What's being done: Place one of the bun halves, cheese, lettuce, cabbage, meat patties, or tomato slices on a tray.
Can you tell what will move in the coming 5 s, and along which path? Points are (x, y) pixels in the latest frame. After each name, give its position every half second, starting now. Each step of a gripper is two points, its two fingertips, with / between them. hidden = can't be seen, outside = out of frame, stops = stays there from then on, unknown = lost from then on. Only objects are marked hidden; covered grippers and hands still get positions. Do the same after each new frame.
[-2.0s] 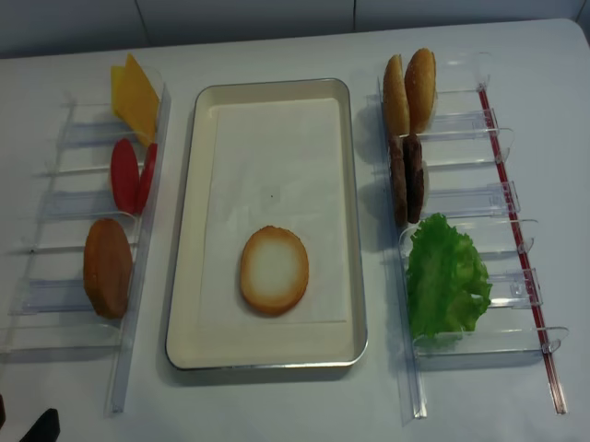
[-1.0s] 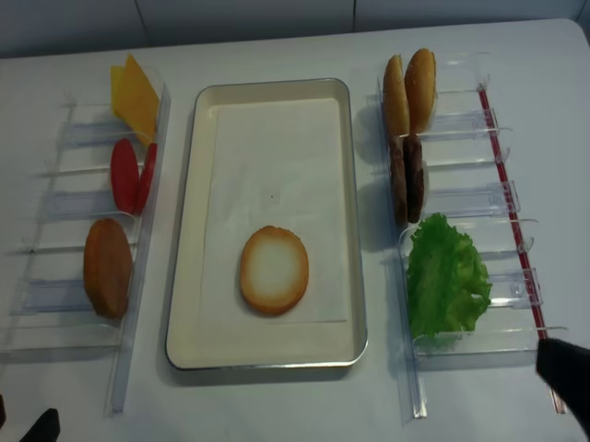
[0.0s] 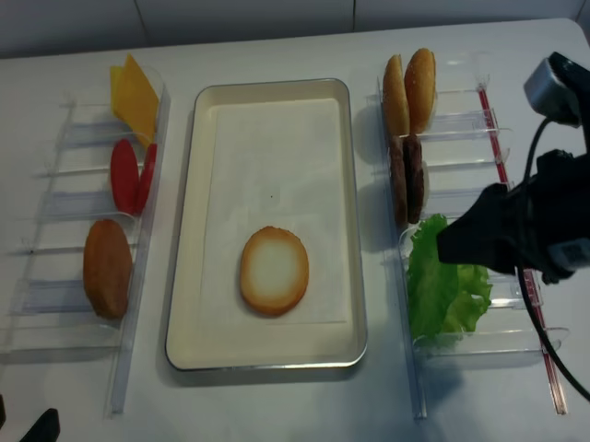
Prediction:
round green lettuce leaf: (432, 278) (432, 278) (433, 278) (434, 278) (434, 278) (433, 278) (434, 278) (431, 263) (391, 239) (303, 245) (239, 258)
right gripper: (441, 254)/(441, 241) (422, 266)/(422, 254) (423, 258)/(431, 252) (424, 251)/(441, 250) (423, 247)/(446, 250) (431, 250)/(444, 250) (439, 251)/(444, 248) (436, 241)/(440, 237) (393, 217)/(397, 212) (300, 226)/(304, 221) (236, 237)/(240, 233)

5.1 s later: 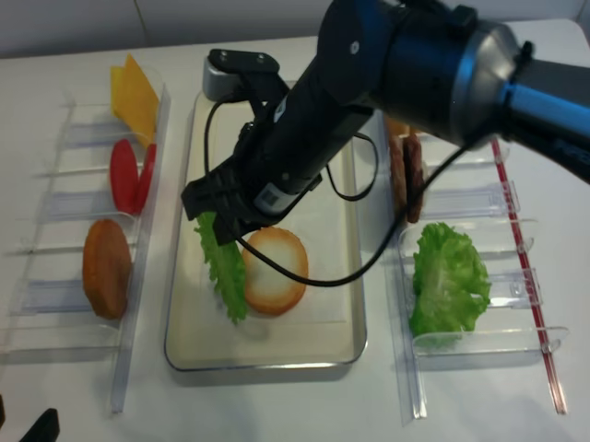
round green lettuce leaf: (224, 262) (238, 278) (249, 280) (259, 278) (266, 276) stops
right gripper: (220, 239)/(225, 236) (236, 251)/(241, 248) (254, 252)/(258, 249) (273, 250)/(276, 246) (280, 250)/(287, 245) (268, 246)/(284, 234) (285, 220)/(300, 205) (386, 224)/(395, 207) (486, 228)/(490, 209) (574, 232)/(573, 211) outside

